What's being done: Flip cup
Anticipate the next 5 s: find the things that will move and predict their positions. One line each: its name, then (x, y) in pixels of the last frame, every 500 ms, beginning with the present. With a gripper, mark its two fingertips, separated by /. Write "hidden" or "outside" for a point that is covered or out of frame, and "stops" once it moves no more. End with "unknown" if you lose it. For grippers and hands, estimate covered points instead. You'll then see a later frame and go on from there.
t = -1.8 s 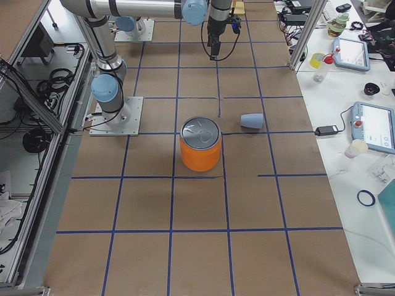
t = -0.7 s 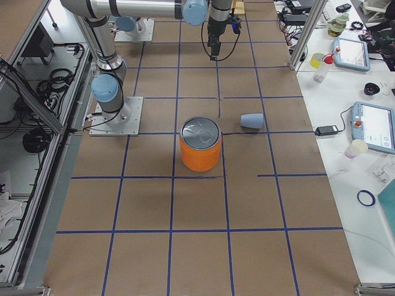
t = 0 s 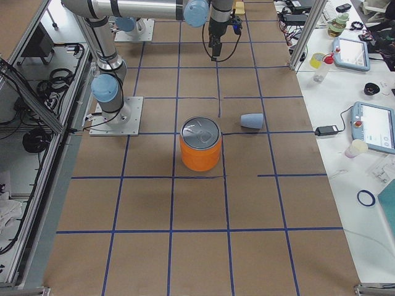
light blue cup: (252, 121) (252, 121) (252, 121) (252, 121) (252, 120) (254, 111) (256, 103) (250, 85) (243, 66) (233, 56) (229, 52)
robot's right gripper: (211, 49)/(213, 61) (223, 60)/(225, 72) (238, 84)/(238, 95) (247, 103)/(246, 115) (251, 115)/(249, 127) (252, 118)/(250, 128) (255, 103)/(256, 113) (244, 71)/(252, 78) (236, 58)/(247, 59) (226, 52)/(237, 51) (223, 52)/(234, 51)

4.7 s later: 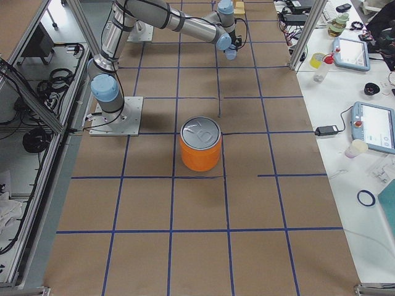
light blue cup: (230, 52) (228, 52) (226, 51) (225, 51) (225, 50) (225, 49) (225, 49) (225, 49) (225, 48) stops
robot's left gripper: outside outside outside outside outside (227, 19)/(227, 21) (230, 34)/(231, 33) (227, 44)/(229, 41) (227, 46)/(230, 42) (229, 45)/(230, 44) (233, 37)/(233, 36)
robot's right gripper: (225, 52)/(236, 51) (223, 52)/(234, 51) (221, 51)/(235, 50) (226, 50)/(239, 50) (226, 54)/(234, 63) (221, 56)/(223, 67) (216, 52)/(216, 63) (218, 55)/(216, 66) (221, 53)/(219, 65) (222, 44)/(220, 56) (221, 46)/(219, 59)

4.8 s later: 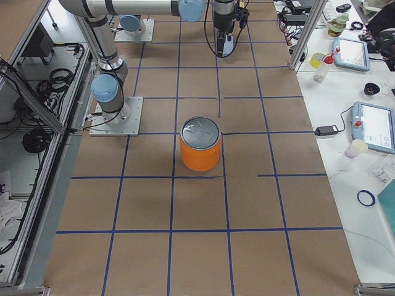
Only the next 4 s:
robot's left gripper: (231, 41)/(232, 41) (234, 30)/(235, 30) (234, 22)/(234, 23) (234, 20)/(234, 21) (234, 20)/(234, 22) (234, 11)/(235, 18) outside outside outside
robot's right gripper: (222, 44)/(220, 57) (218, 50)/(215, 62) (216, 52)/(213, 65) stops

